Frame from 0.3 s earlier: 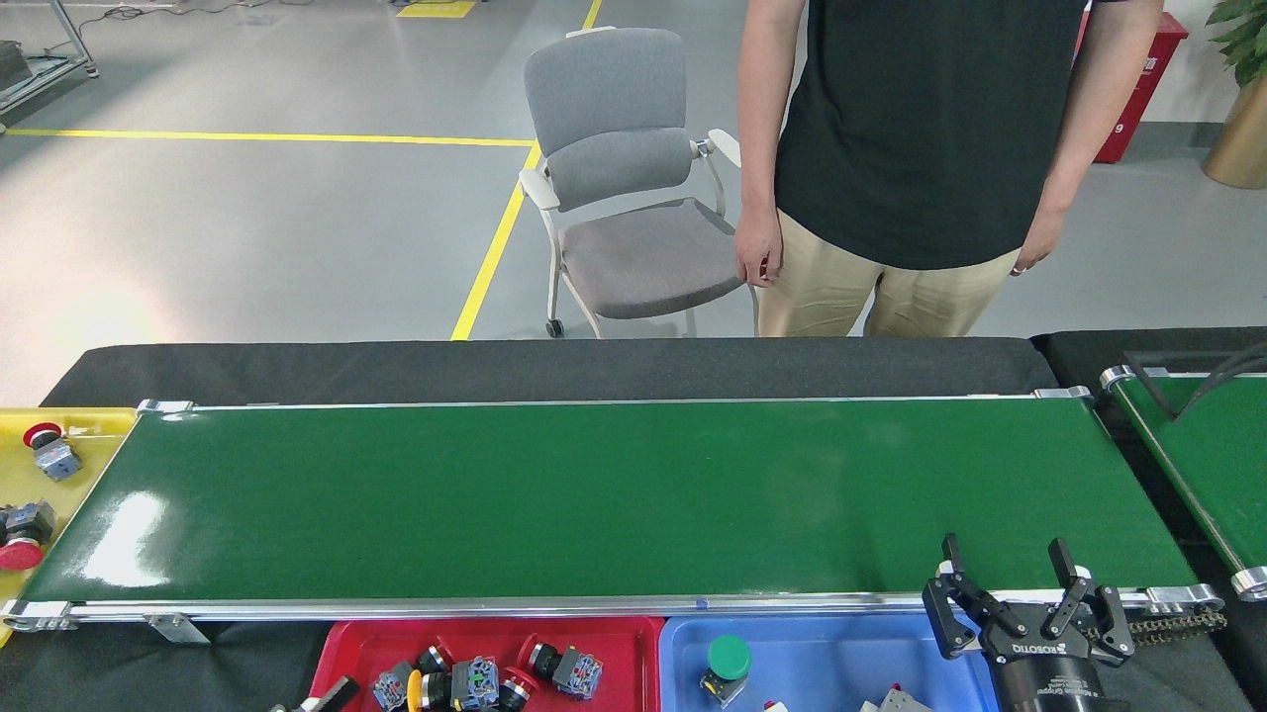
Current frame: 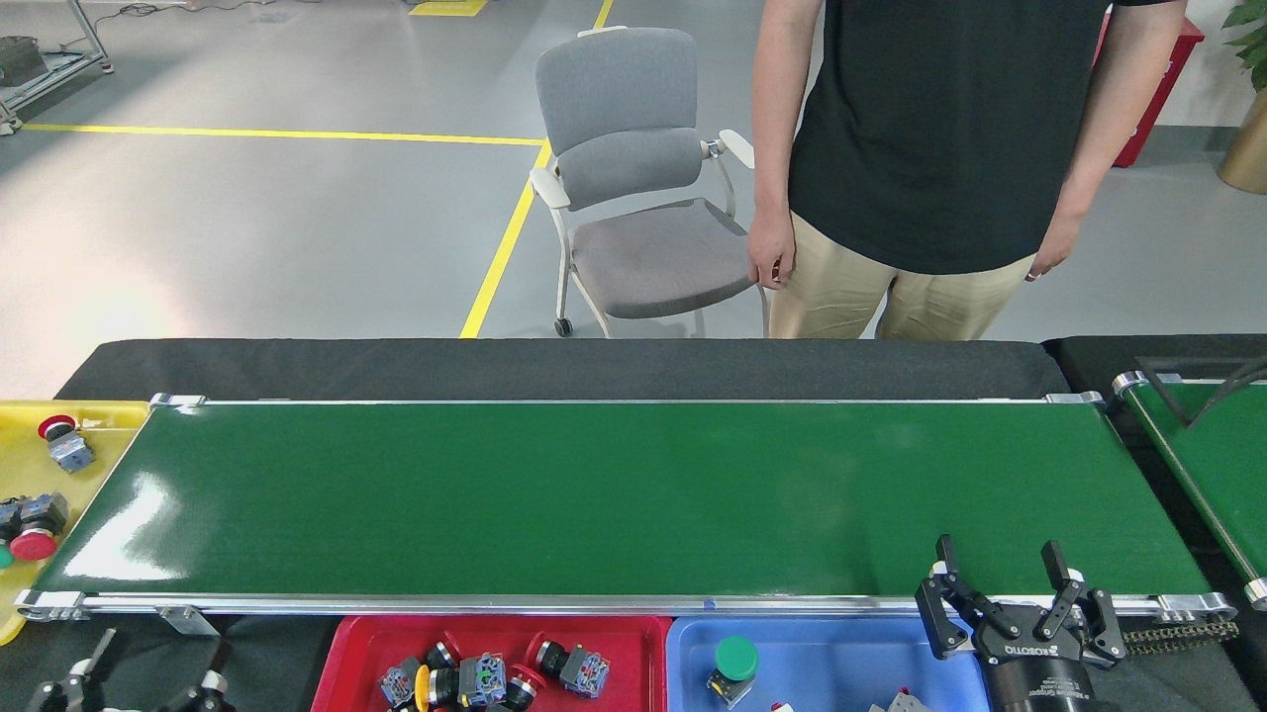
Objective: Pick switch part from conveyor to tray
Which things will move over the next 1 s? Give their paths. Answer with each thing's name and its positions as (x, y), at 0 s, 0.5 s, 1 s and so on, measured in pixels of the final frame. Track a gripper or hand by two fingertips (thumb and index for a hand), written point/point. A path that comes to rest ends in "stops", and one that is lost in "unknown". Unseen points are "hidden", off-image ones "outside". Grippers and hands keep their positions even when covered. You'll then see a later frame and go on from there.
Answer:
human hand on the left: (786, 279)/(772, 289) (763, 279)/(746, 289) (836, 646)/(758, 707)
human hand on the right: (1031, 277)/(1039, 275) (1014, 288)/(1024, 288) (883, 295)/(900, 308)
robot's left gripper: (147, 638)/(239, 653) (69, 634)/(169, 632) (64, 652)/(165, 649)
robot's right gripper: (1049, 545)/(951, 540) (1049, 550)/(951, 545) (1042, 573)/(945, 567)

